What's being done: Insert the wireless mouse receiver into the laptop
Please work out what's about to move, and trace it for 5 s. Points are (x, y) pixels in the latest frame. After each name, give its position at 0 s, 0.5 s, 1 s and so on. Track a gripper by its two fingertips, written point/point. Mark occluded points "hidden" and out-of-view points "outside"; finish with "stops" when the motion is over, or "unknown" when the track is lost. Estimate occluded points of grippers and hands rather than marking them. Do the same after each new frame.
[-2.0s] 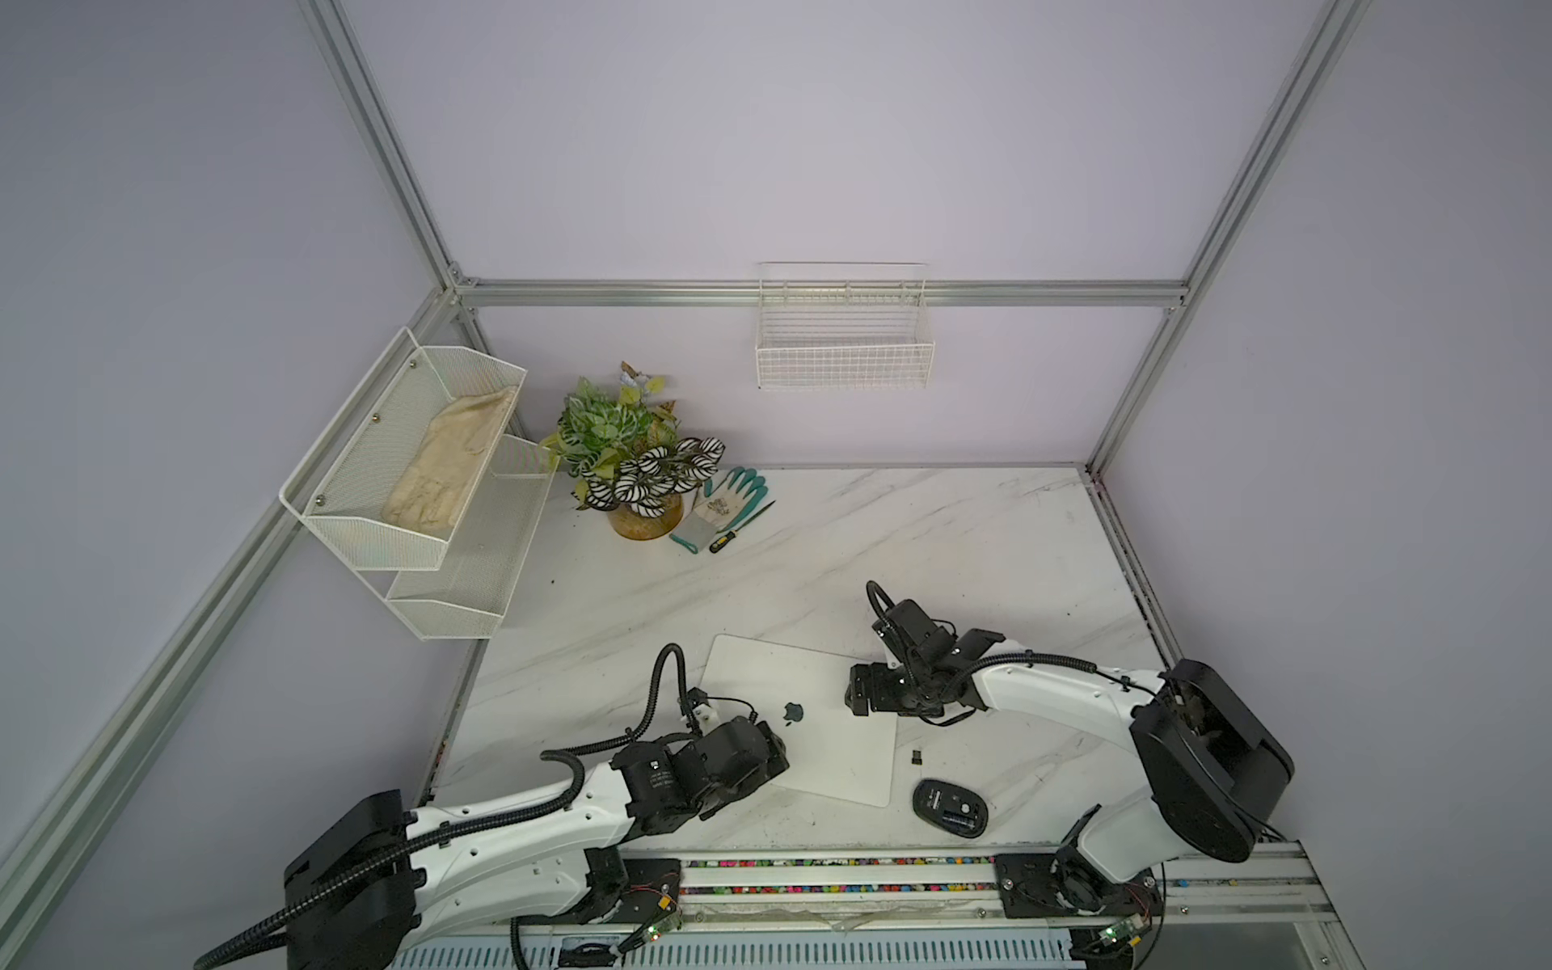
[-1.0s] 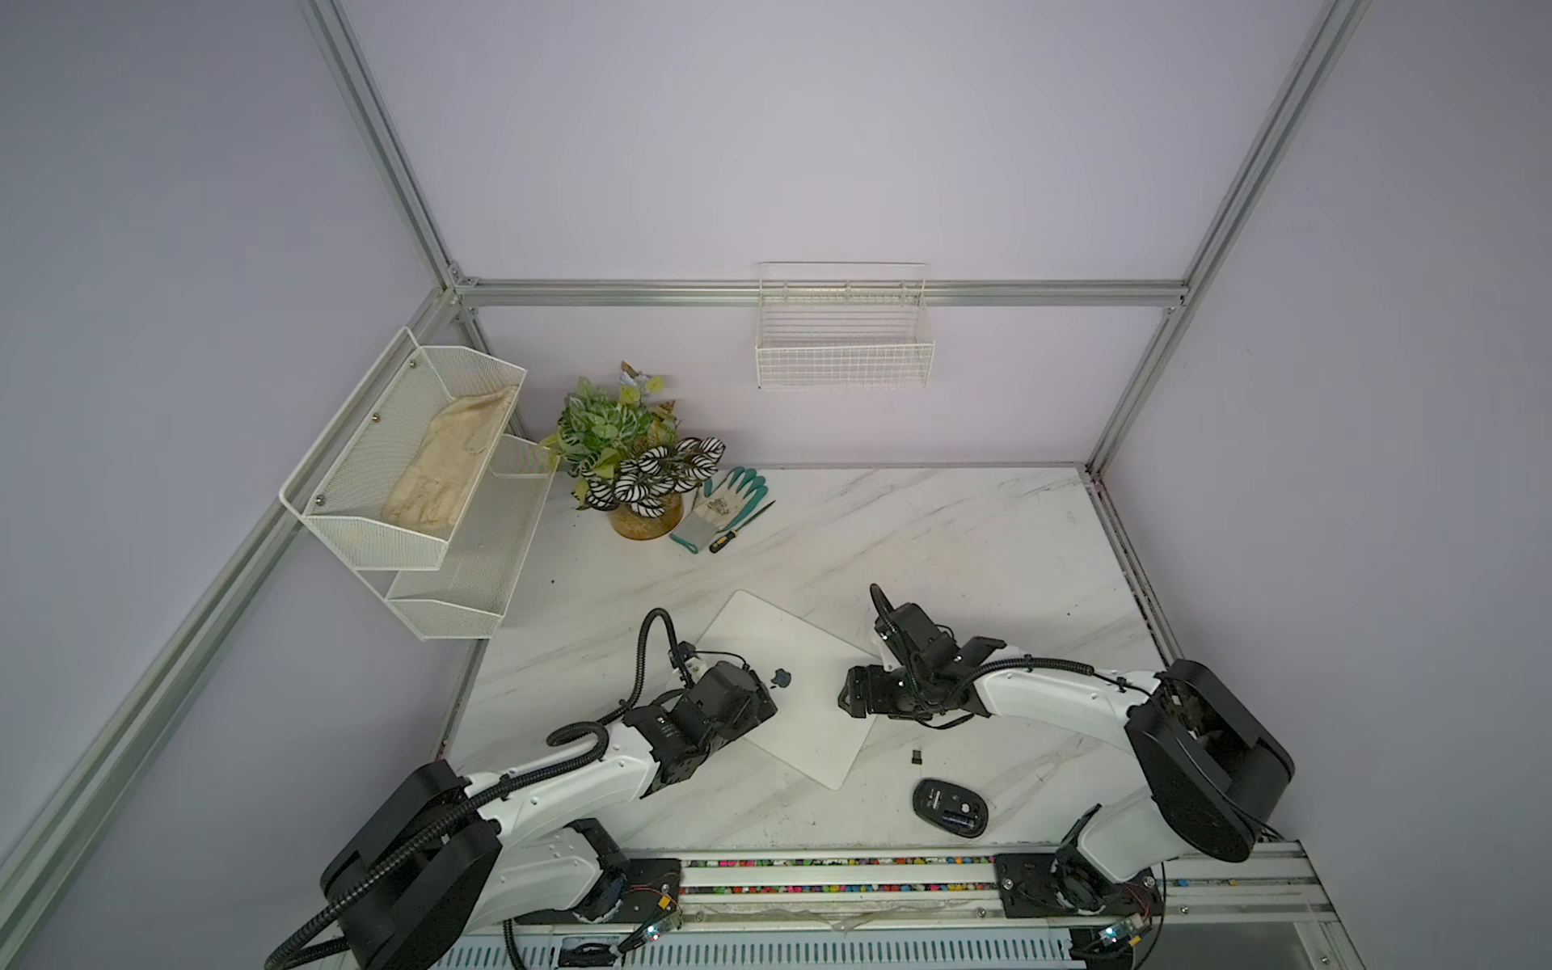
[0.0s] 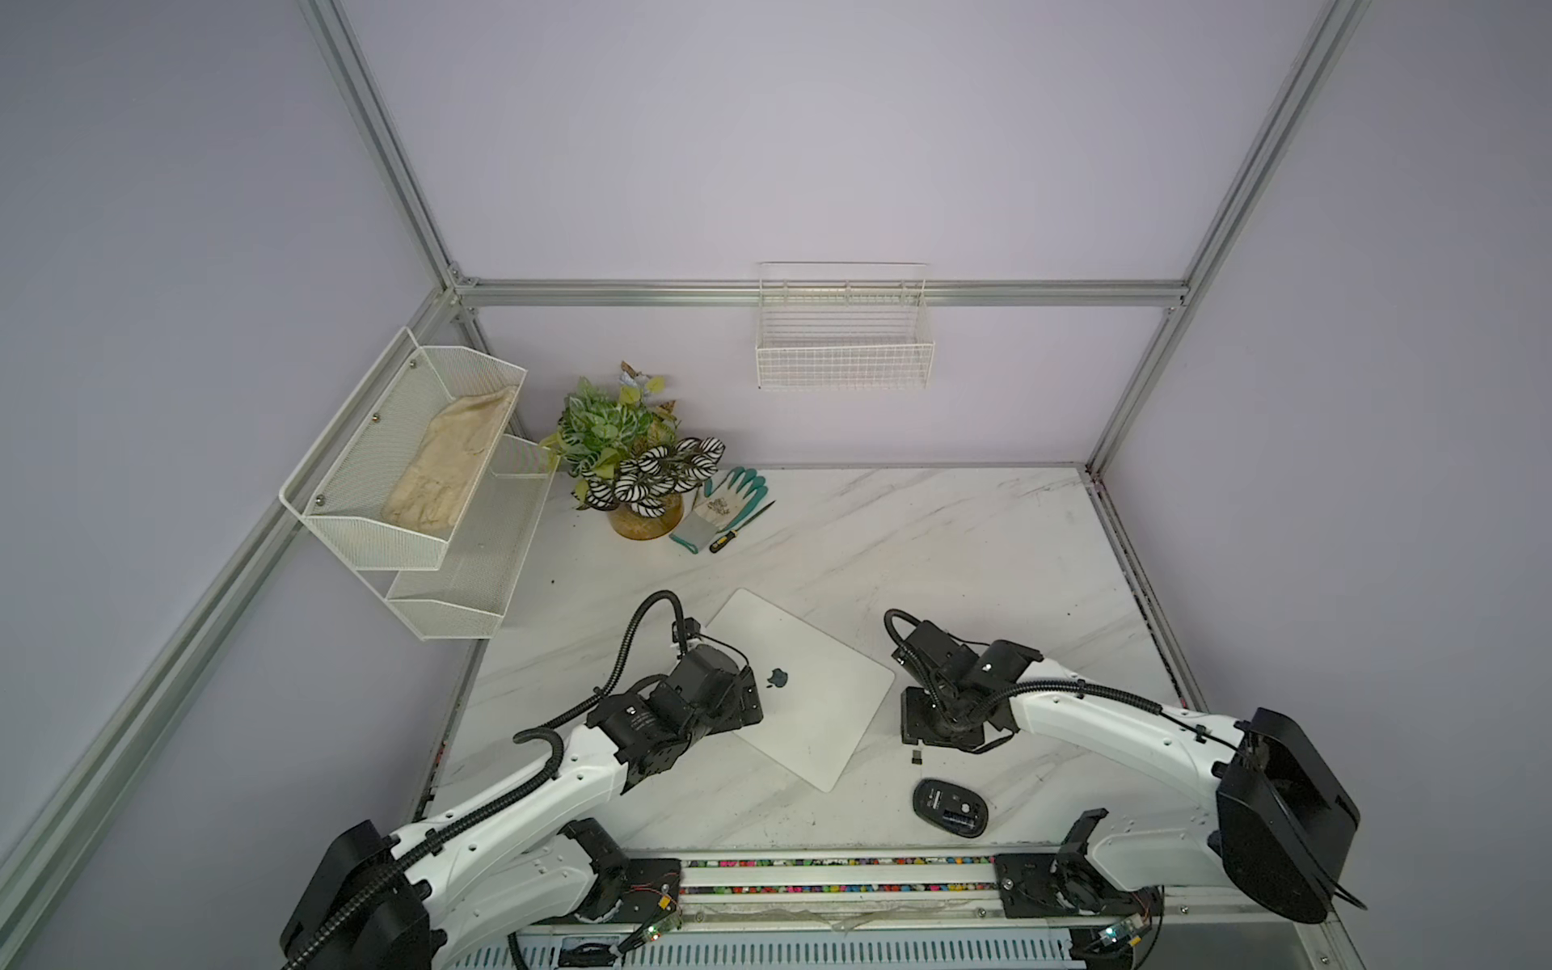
robot's left gripper: (694, 701)/(755, 688) (697, 704)/(758, 698) (697, 704)/(759, 698) (697, 703)/(758, 699) (697, 701)/(759, 697) (695, 700)/(757, 697) (700, 690)/(760, 689) (704, 692)/(764, 693) (700, 705)/(758, 694) (691, 740)/(742, 708) (693, 705)/(741, 670)
robot's right gripper: (902, 730)/(937, 734) (897, 765)/(927, 769) (901, 762)/(920, 766) (903, 761)/(922, 765) (912, 761)/(921, 763) (910, 757)/(919, 757) (897, 722)/(905, 719) (886, 694)/(894, 690) (895, 717)/(902, 714) stops

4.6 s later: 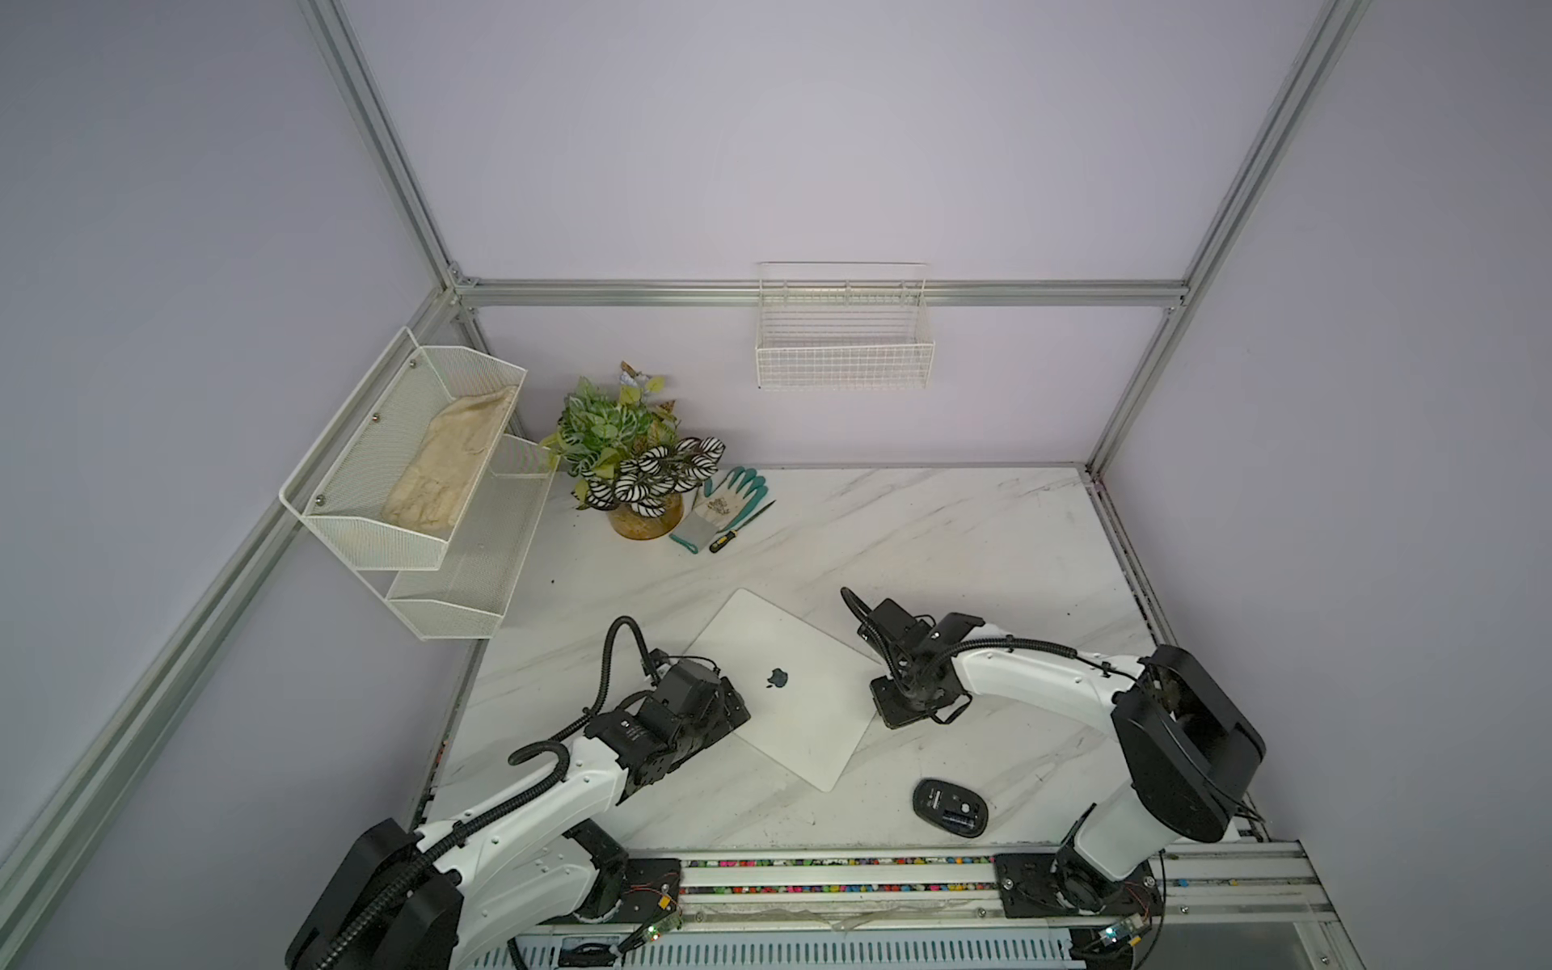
robot's left gripper: (691, 735)/(740, 700) (694, 698)/(743, 665) (686, 684)/(738, 657) (681, 669)/(739, 653) (682, 672)/(740, 656) stops
robot's right gripper: (893, 713)/(900, 710) (895, 721)/(903, 718) (885, 723)/(893, 721) (885, 720)/(892, 717) (881, 719)/(888, 716) (876, 711)/(883, 707) (863, 678)/(869, 674) (883, 711)/(888, 705) (883, 731)/(888, 725) (885, 724)/(890, 717) (886, 716)/(891, 711)

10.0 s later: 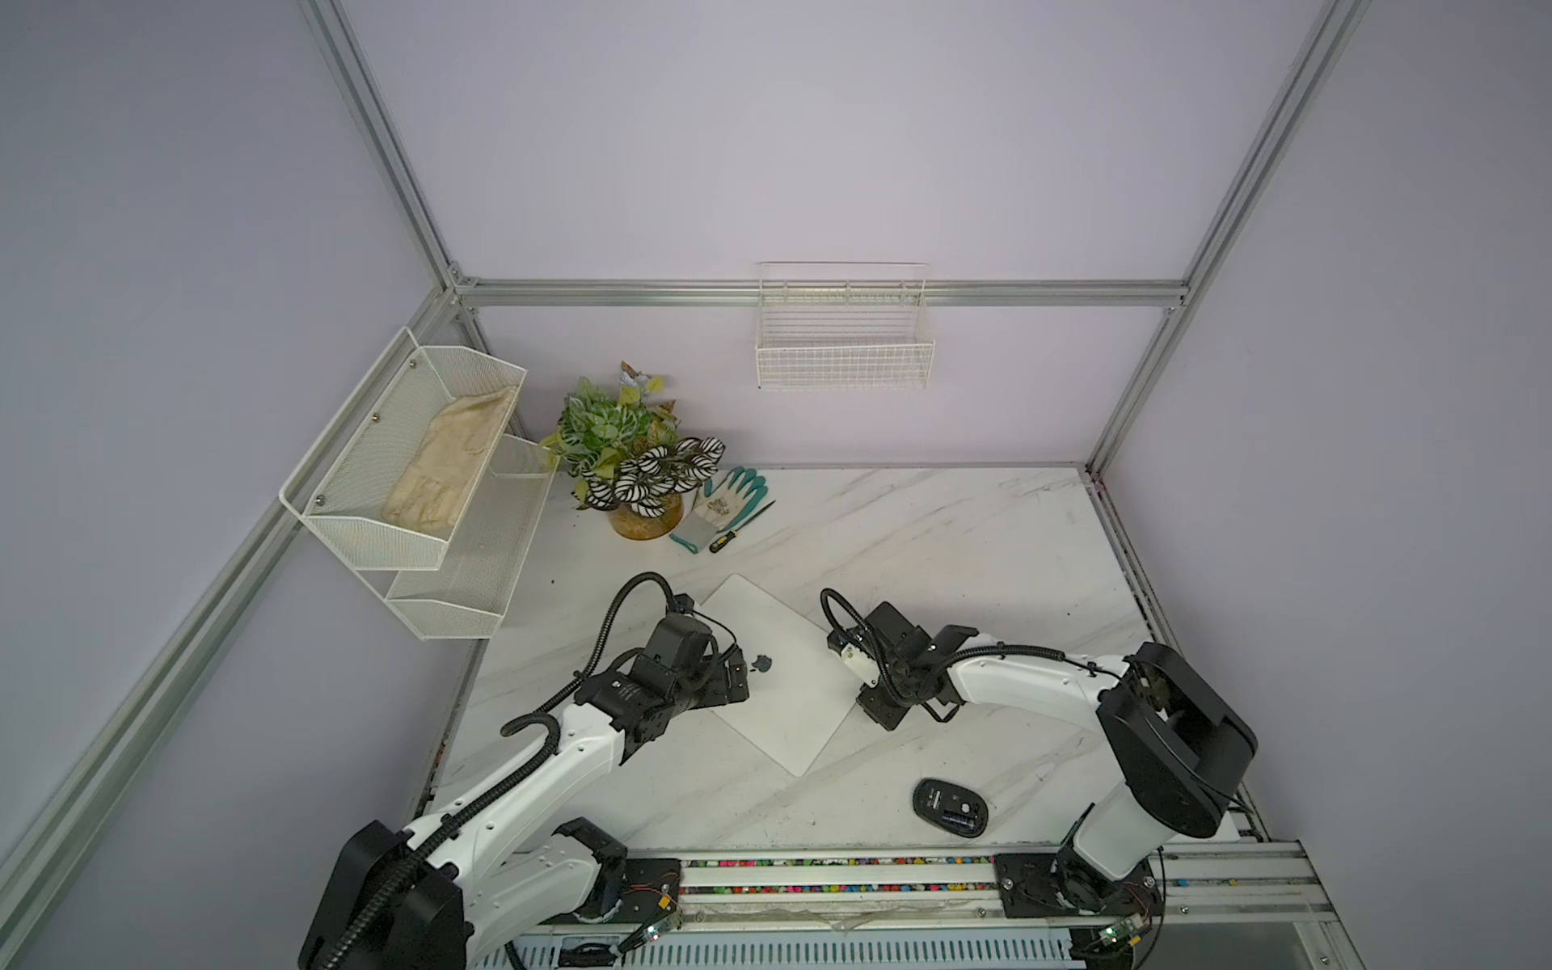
robot's left gripper: (686, 676)/(745, 668) (686, 677)/(745, 668) (686, 677)/(745, 669) (685, 678)/(744, 670) (736, 658)/(794, 674) (754, 666)/(810, 689) stops
robot's right gripper: (868, 703)/(872, 697) (868, 702)/(873, 696) (867, 696)/(868, 694) (864, 622)/(891, 606) (1024, 537)/(1076, 567) (1041, 544)/(1066, 576) (1045, 546)/(1061, 573) (1055, 556)/(1067, 575) (1059, 551)/(1071, 568) (1059, 553)/(1068, 563) (1057, 553)/(1062, 557)

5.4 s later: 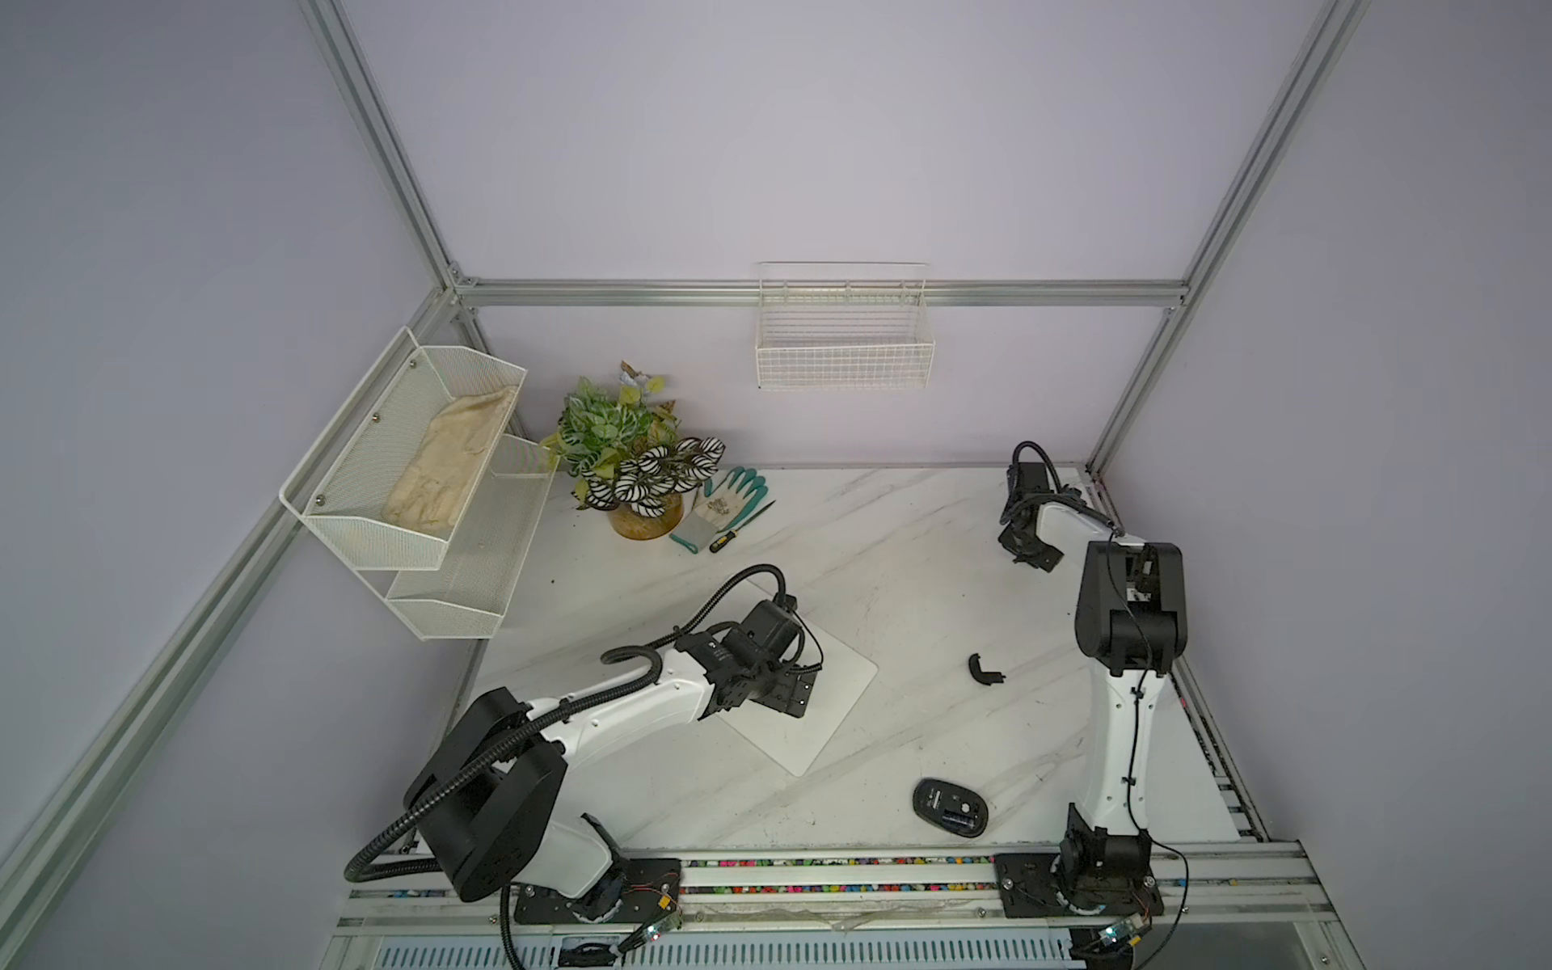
small black USB receiver: hidden (938, 638) (944, 700) (951, 732) (953, 737) (953, 737) (953, 737) (953, 737) (934, 734) (901, 730) (880, 727)
robot's left gripper: (750, 666)/(806, 687) (740, 653)/(799, 670) (717, 664)/(779, 680) (705, 671)/(768, 688) (725, 684)/(784, 713) (732, 692)/(790, 722) (728, 696)/(787, 724) (724, 693)/(784, 719) stops
robot's right gripper: (1029, 554)/(1034, 557) (957, 597)/(963, 599) (905, 657)/(911, 658) (891, 646)/(921, 647) (944, 728)/(985, 740) (935, 724)/(974, 744) (944, 723)/(982, 744) (935, 724)/(971, 744) (913, 719)/(945, 741) (868, 711)/(897, 734) (871, 724)/(902, 742)

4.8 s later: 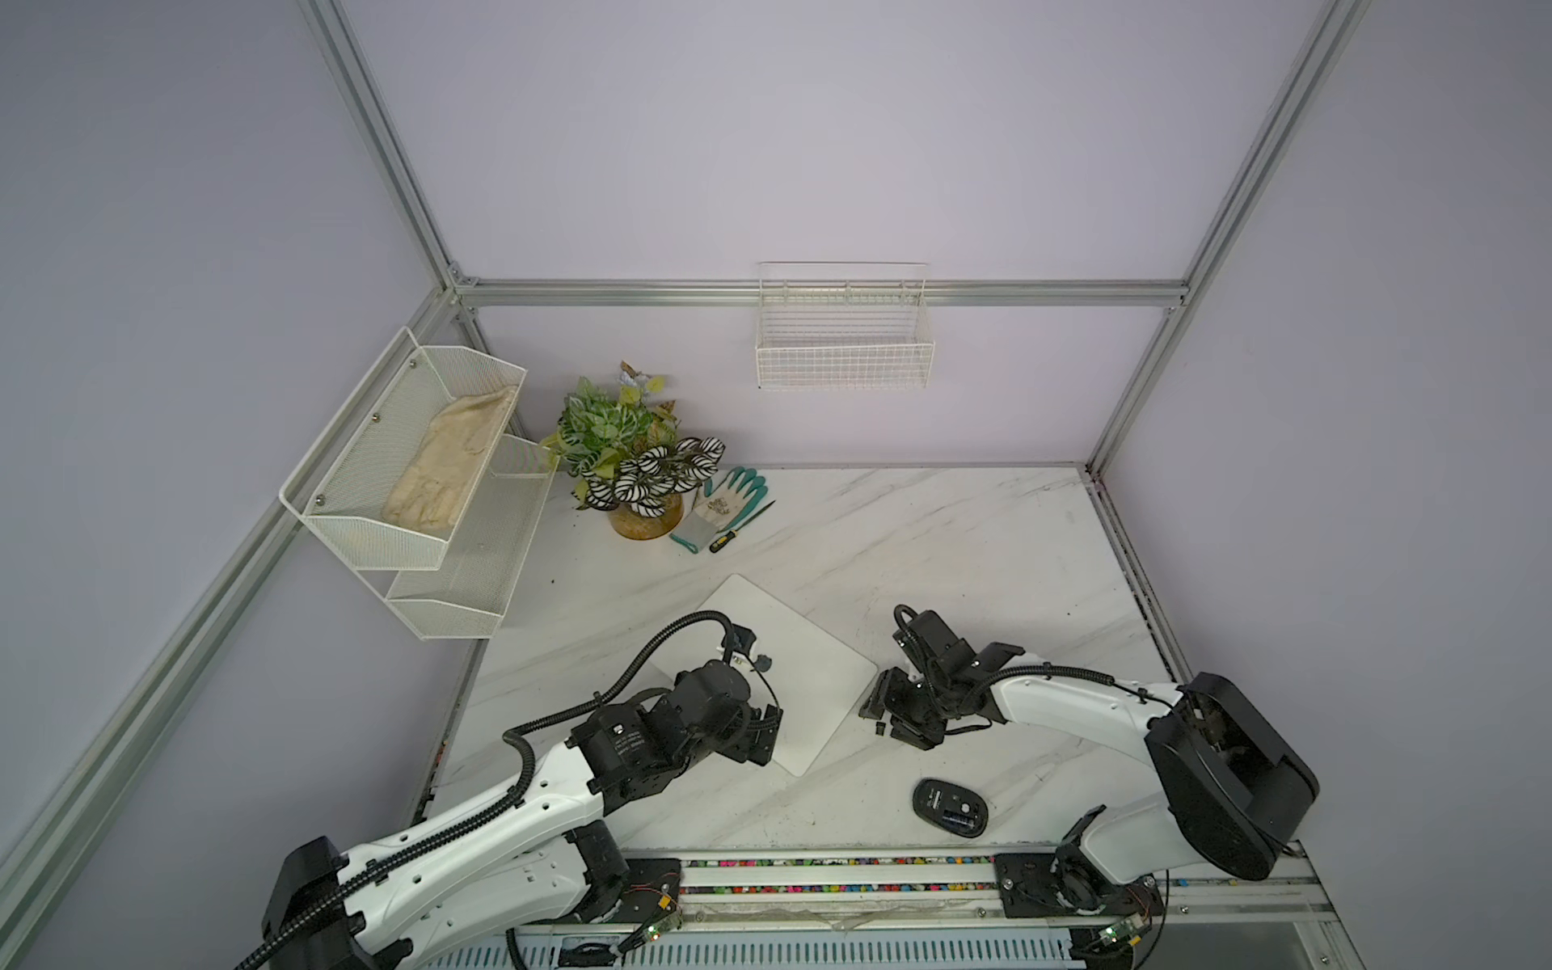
robot's left gripper: (720, 690)/(781, 715) (707, 696)/(769, 714) (704, 700)/(767, 714) (698, 705)/(762, 714) (697, 706)/(761, 713) (695, 704)/(759, 710) (695, 704)/(758, 709) stops
robot's right gripper: (862, 714)/(892, 735) (856, 732)/(882, 745) (843, 725)/(871, 736) (872, 735)/(908, 746) (850, 724)/(878, 736) (847, 725)/(874, 738) (833, 722)/(859, 735) (831, 689)/(862, 687) (884, 717)/(892, 688) (869, 745)/(867, 720) (865, 728)/(863, 706)

